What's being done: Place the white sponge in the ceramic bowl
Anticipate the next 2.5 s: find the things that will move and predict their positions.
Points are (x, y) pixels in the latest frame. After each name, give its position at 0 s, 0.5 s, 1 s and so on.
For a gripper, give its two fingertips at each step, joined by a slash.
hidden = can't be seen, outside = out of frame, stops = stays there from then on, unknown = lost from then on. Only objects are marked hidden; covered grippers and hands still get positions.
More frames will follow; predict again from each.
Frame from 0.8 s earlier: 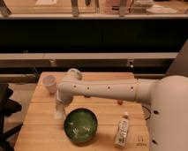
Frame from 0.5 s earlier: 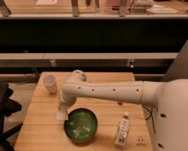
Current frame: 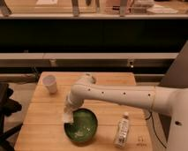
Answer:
white sponge: (68, 117) (70, 118) (72, 119) (73, 119) stops
robot's right gripper: (70, 110)/(68, 110) (74, 112)/(72, 112) (76, 112)/(71, 112) (76, 112)/(73, 112) (80, 113)/(70, 112) (86, 113)/(66, 111)

